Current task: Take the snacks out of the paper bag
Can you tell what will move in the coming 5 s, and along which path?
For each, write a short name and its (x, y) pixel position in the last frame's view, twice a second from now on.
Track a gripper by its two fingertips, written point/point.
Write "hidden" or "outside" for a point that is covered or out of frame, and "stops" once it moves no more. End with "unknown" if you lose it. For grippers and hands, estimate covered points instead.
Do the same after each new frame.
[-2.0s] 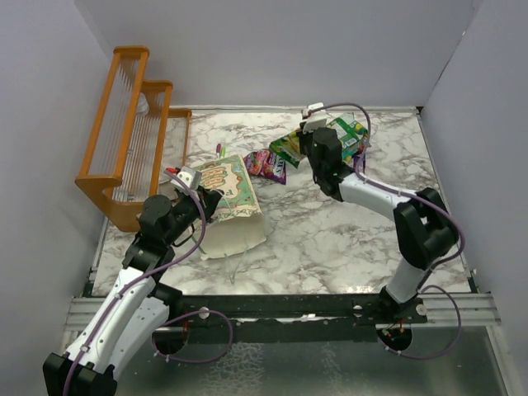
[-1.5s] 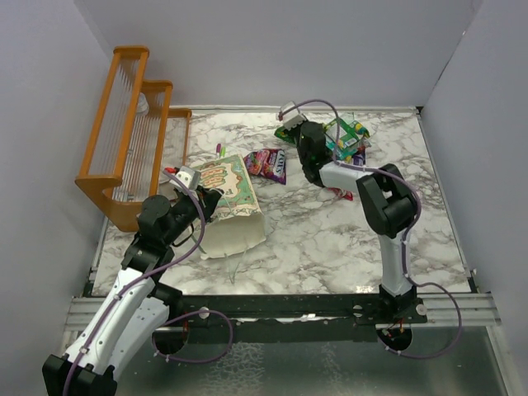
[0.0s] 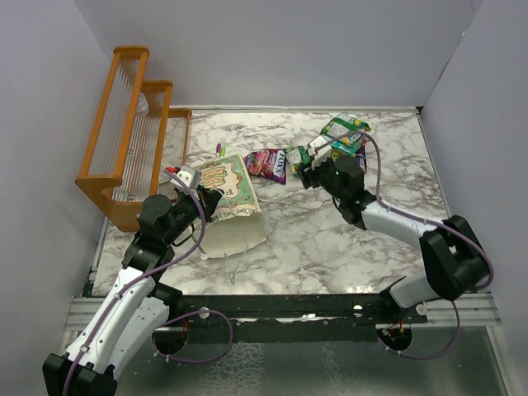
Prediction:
green printed paper bag: (229, 206) (229, 206) (233, 204) (231, 203) (226, 198) (220, 192) (217, 186) (220, 189) (224, 193) (221, 191) (219, 187)
robot's left gripper: (223, 190)/(223, 190) (225, 190)/(225, 190) (240, 190)/(240, 190) (236, 194)/(236, 194) (236, 194)/(236, 194) (236, 194)/(236, 194) (236, 194)/(236, 194) (235, 193)/(235, 193) (238, 194)/(238, 194) (240, 196)/(240, 196) (241, 197)/(241, 197)
robot's right gripper: (295, 169)/(308, 159) (288, 218)/(297, 202) (263, 252)/(264, 230) (228, 241)/(227, 224) (219, 212)/(219, 197) (217, 205)/(215, 190) (210, 192)/(210, 178) (227, 210)/(226, 194) (220, 204)/(221, 188) (218, 200)/(218, 185) (219, 203)/(218, 185)

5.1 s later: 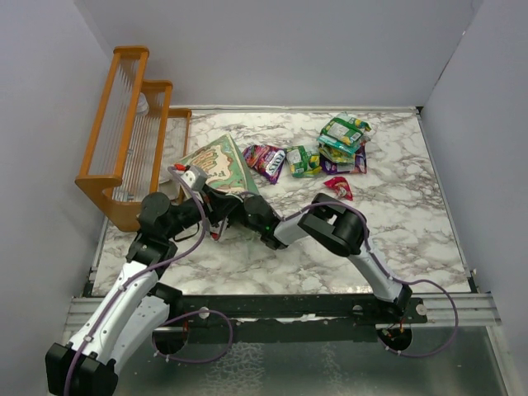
green printed paper bag: (219, 186) (226, 193) (233, 200) (236, 208) (235, 209) (233, 206) (233, 204) (230, 202) (225, 191) (219, 174) (216, 155)
robot's left gripper: (243, 198)/(243, 198) (244, 196)/(244, 196) (242, 190)/(242, 190) (236, 182)/(236, 182) (233, 181)/(233, 181) (234, 184)/(234, 184) (239, 188)/(239, 188) (240, 190)/(240, 190) (247, 193)/(247, 193) (250, 186)/(250, 186) (244, 174)/(244, 174)
robot's right gripper: (217, 202)/(216, 184) (221, 205)/(222, 186) (222, 224)/(225, 204) (233, 235)/(236, 207) (238, 242)/(240, 220) (230, 243)/(234, 229) (224, 224)/(224, 220) (222, 216)/(222, 211) (214, 208)/(215, 196) (212, 193)/(215, 180) (208, 167)/(212, 153)

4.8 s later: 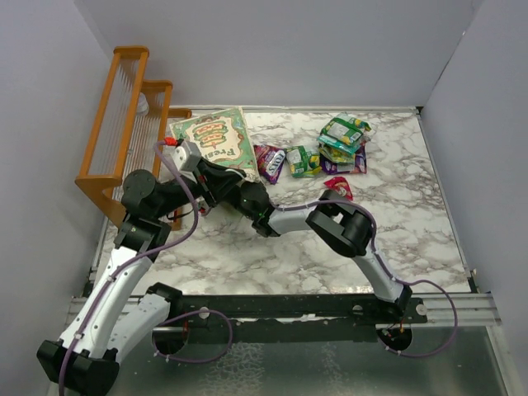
green printed paper bag: (216, 157) (216, 152) (215, 147) (216, 147) (221, 162) (229, 191) (228, 198) (225, 196) (221, 192) (222, 191) (229, 198)
robot's left gripper: (246, 173)/(246, 173) (244, 176)/(244, 176) (242, 174)/(242, 174) (239, 172)/(239, 172) (233, 167)/(233, 167) (233, 175)/(233, 175) (238, 186)/(238, 186) (243, 188)/(243, 188) (247, 192)/(247, 192) (241, 191)/(241, 191) (236, 187)/(236, 187)
robot's right gripper: (207, 173)/(211, 160) (209, 166)/(213, 152) (211, 157)/(216, 143) (212, 152)/(216, 141) (216, 156)/(217, 154) (219, 180)/(222, 168) (218, 210)/(223, 192) (212, 212)/(220, 192) (208, 200)/(215, 185) (216, 194)/(217, 192) (222, 214)/(223, 212)

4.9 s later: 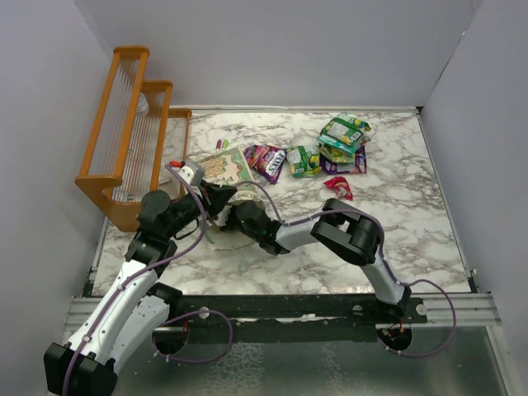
green printed paper bag: (229, 197) (229, 201) (230, 199) (231, 203) (229, 211) (229, 216) stops
blue candy packet: hidden hidden (231, 227) (265, 205) (292, 180) (302, 170) (307, 163) (313, 142) (289, 156) (290, 183) (290, 185)
robot's left gripper: (236, 187)/(236, 187) (234, 188)/(234, 188) (232, 187)/(232, 187) (230, 179)/(230, 179) (219, 144)/(219, 144) (214, 157)/(214, 157) (181, 168)/(199, 162) (166, 169)/(194, 163) (151, 167)/(182, 163) (151, 171)/(182, 167) (149, 167)/(182, 163)
robot's right gripper: (222, 208)/(223, 207) (230, 221)/(231, 219) (242, 232)/(242, 231) (279, 226)/(280, 224) (307, 191)/(308, 190) (315, 184)/(317, 183) (311, 180)/(313, 179) (320, 147)/(322, 147) (285, 161)/(286, 161) (287, 187)/(300, 185) (310, 144)/(340, 141)

